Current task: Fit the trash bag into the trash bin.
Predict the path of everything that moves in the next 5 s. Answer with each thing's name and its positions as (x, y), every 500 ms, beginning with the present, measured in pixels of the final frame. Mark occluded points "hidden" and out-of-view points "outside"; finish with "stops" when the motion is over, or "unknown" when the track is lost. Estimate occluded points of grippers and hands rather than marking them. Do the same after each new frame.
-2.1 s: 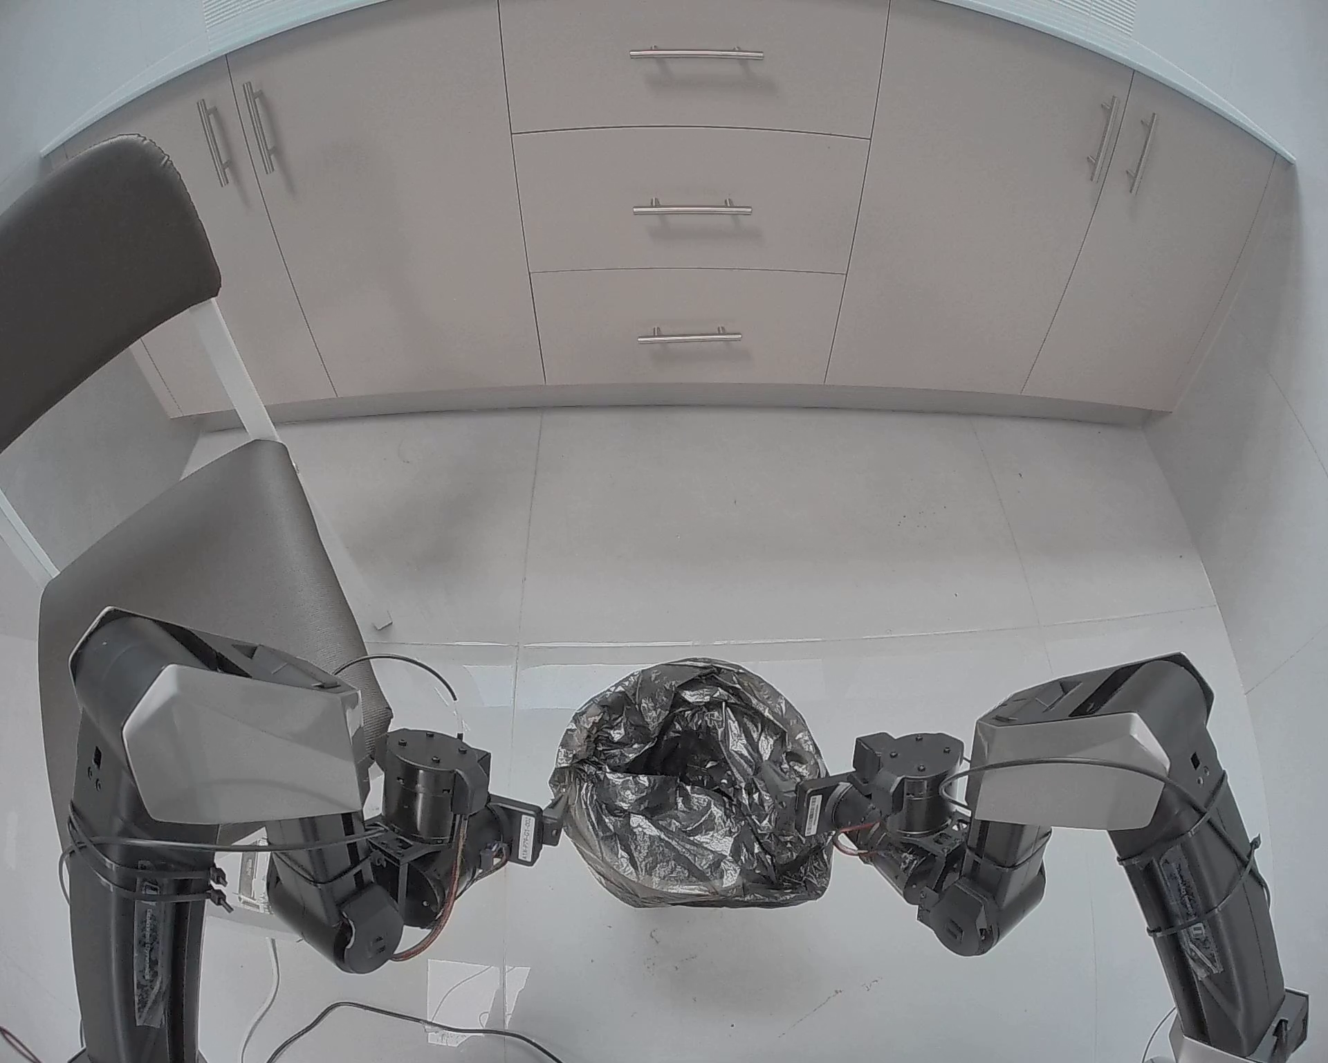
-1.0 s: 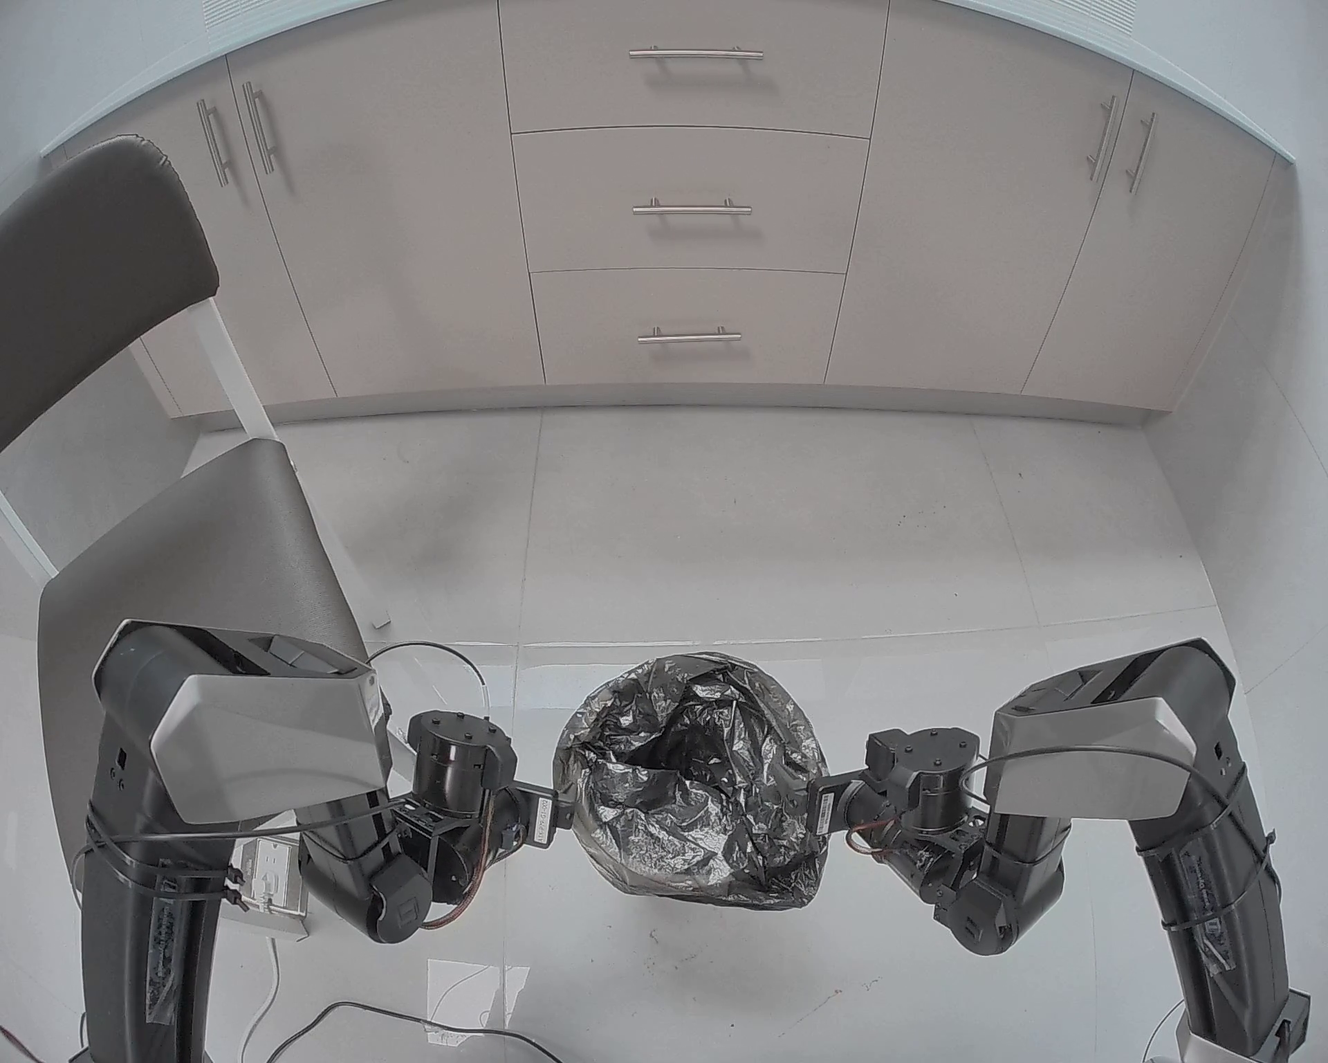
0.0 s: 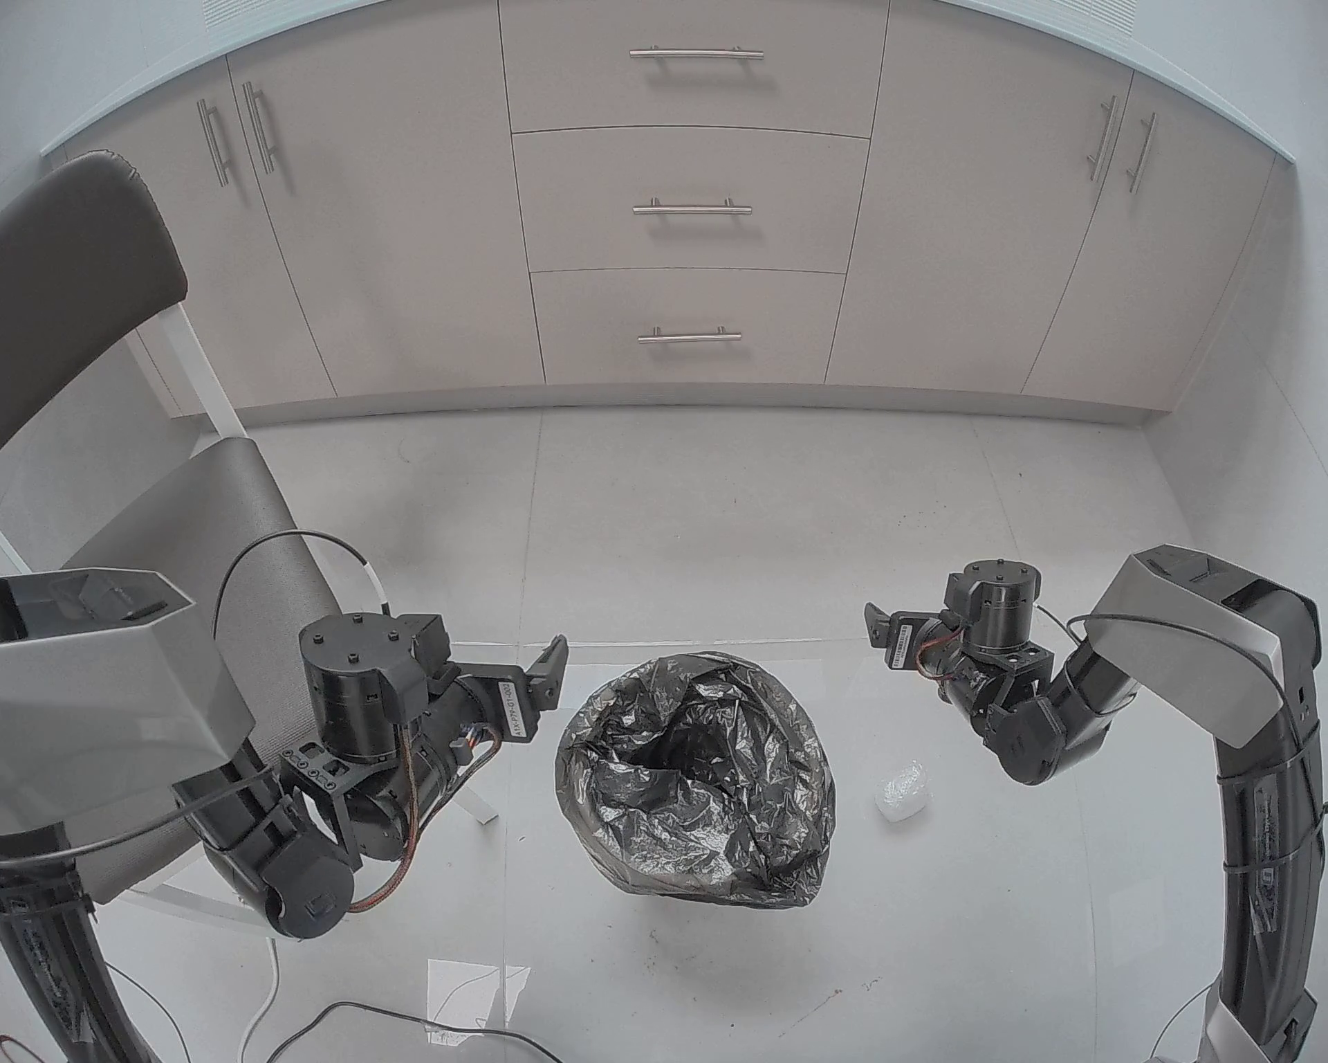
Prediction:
robot's left gripper: (492, 655) (508, 628) (463, 588) (462, 596) (466, 601) (464, 603) (465, 606) (465, 606) (465, 604) (462, 601) (457, 592)
robot's right gripper: (922, 618) (926, 611) (906, 591) (898, 697) (902, 761) (916, 809) (907, 782) (907, 785) (908, 790) (918, 805) (937, 743)

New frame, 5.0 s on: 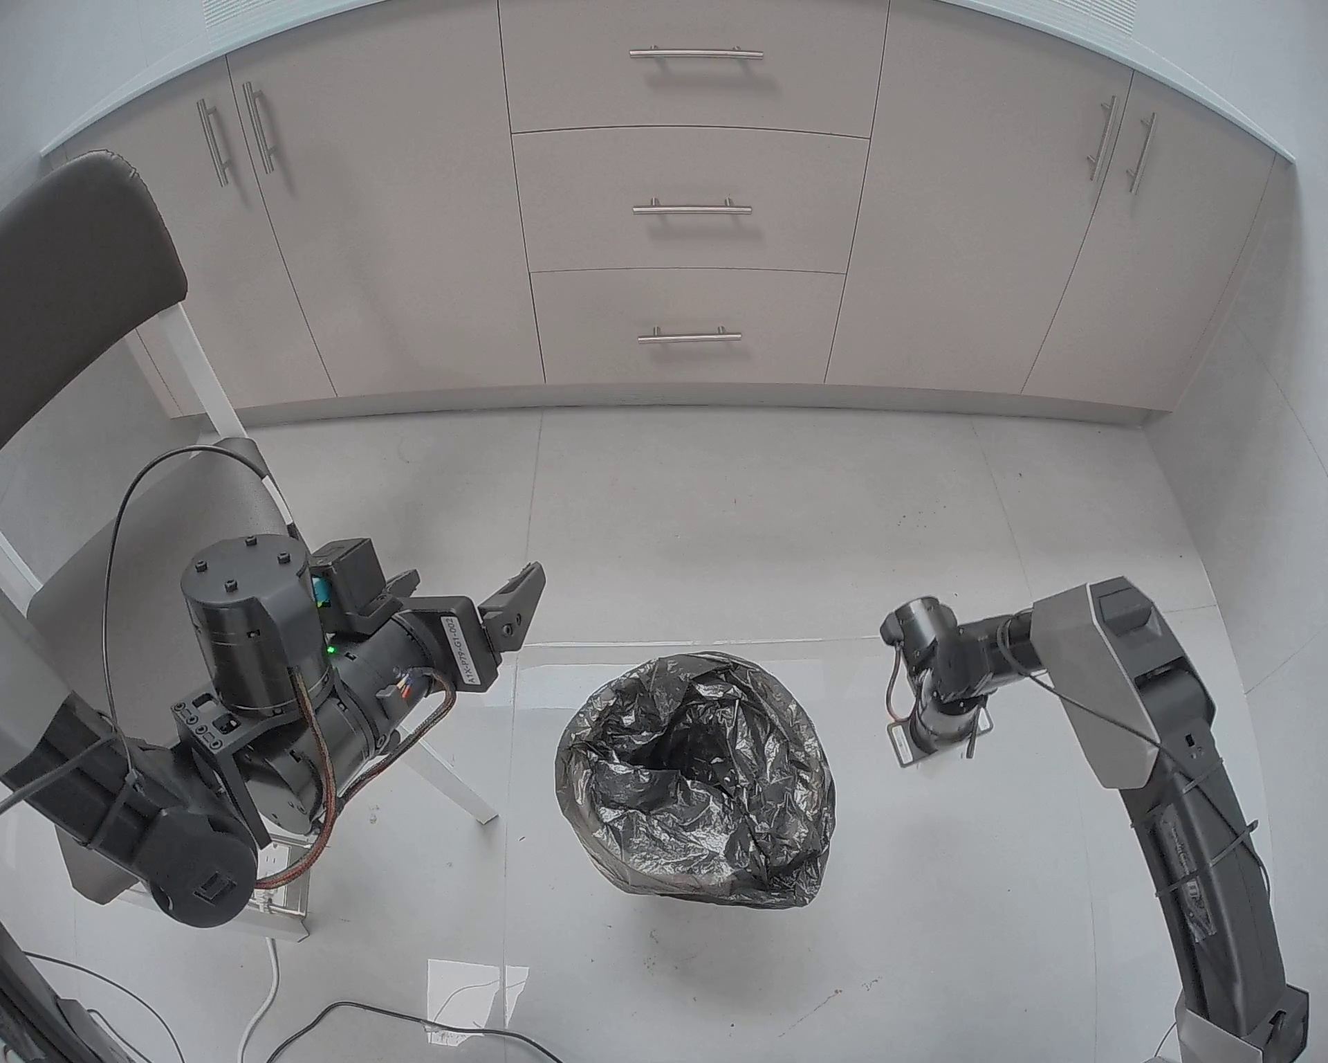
robot's left gripper: (457, 592) (449, 578) (427, 545) (414, 530) (415, 530) (416, 533) (416, 533) (418, 535) (417, 536) stops
robot's right gripper: (937, 743) (898, 626) (741, 692) (697, 746) (720, 753) (718, 753) (718, 752) (713, 748) (717, 771) (760, 782) (764, 800)

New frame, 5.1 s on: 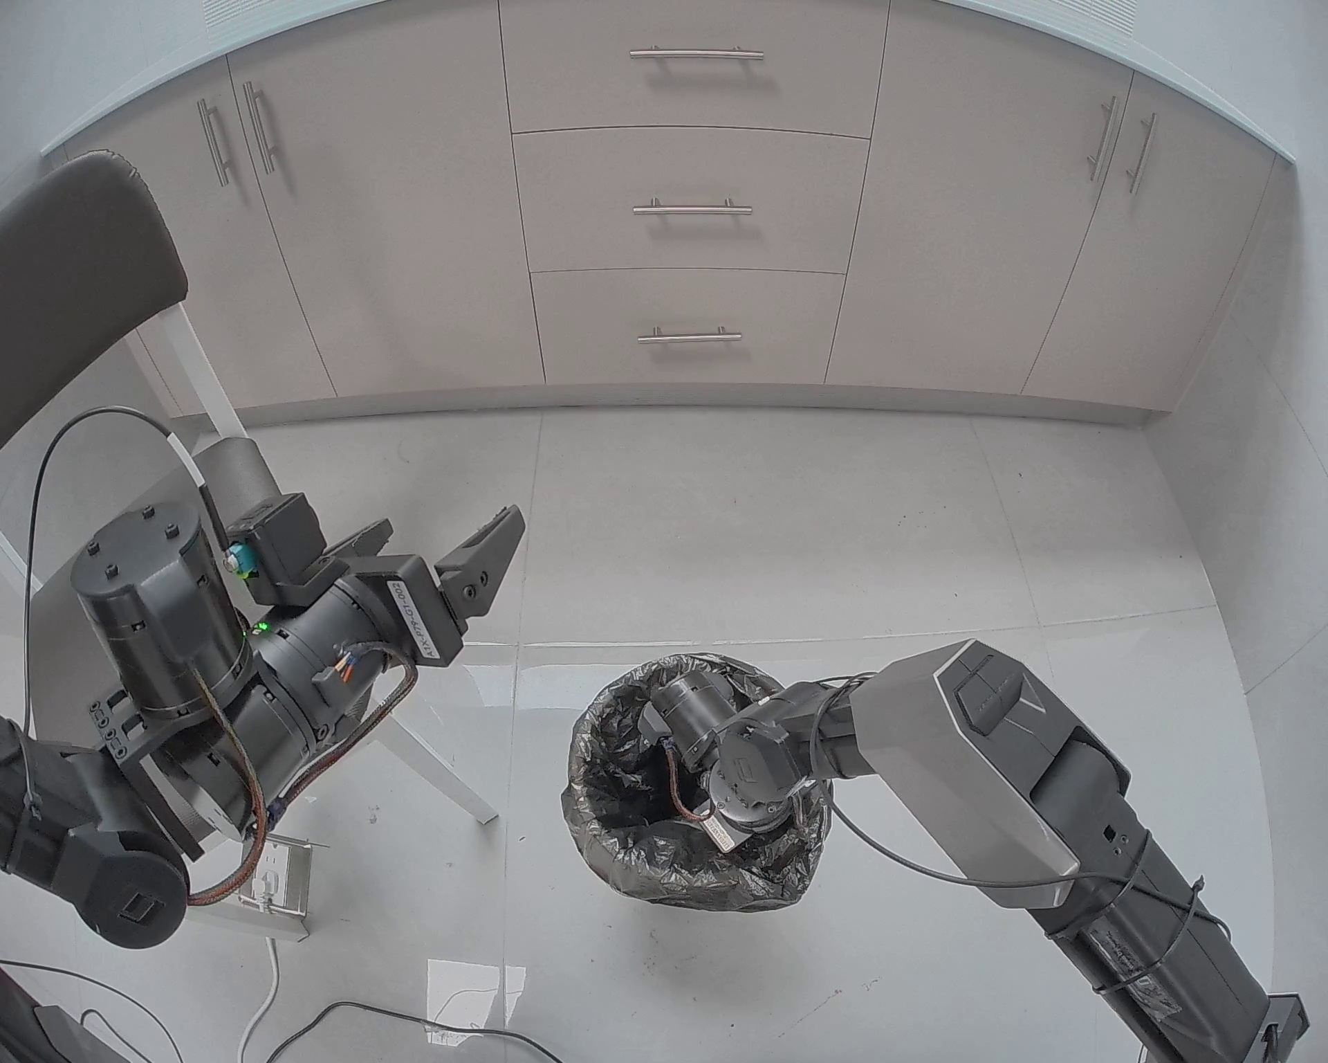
robot's left gripper: (426, 545) (426, 547) (441, 558) (286, 528) (46, 701) outside (49, 918) (66, 925) (70, 929) (83, 938) (73, 933)
robot's right gripper: (763, 799) (760, 767) (775, 667) (877, 510) (1075, 355) outside outside outside outside outside (1291, 895)

